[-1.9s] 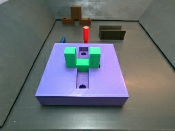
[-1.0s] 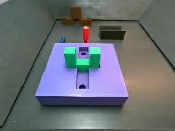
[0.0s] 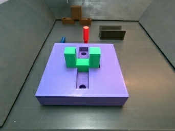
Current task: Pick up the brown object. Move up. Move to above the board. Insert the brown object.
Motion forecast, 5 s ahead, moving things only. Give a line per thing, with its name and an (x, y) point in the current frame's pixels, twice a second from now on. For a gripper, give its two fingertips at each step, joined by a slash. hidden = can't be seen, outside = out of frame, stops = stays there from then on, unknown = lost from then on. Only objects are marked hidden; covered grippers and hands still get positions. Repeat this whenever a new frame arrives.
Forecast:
brown T-shaped block: (77, 16) (77, 16) (77, 16) (76, 16) (76, 16) (76, 15) (75, 14) (76, 2) hidden hidden hidden
gripper: (83, 4)/(68, 2) (82, 8)/(68, 6) (82, 11)/(68, 9) (78, 11)/(72, 11) (78, 12)/(72, 11) (79, 11)/(73, 10) (78, 9)/(72, 8) outside outside outside outside

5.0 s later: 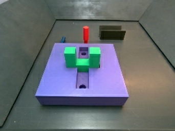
brown T-shaped block: hidden hidden hidden (85, 0) (83, 3) (82, 19) (82, 32) (85, 41) (84, 45) (83, 52) (81, 58)
gripper: outside outside outside outside outside (84, 6)/(76, 1) (81, 18)/(79, 12) (85, 30)/(85, 23) (84, 33)/(84, 26) (83, 41)/(83, 33) (81, 47)/(82, 40)

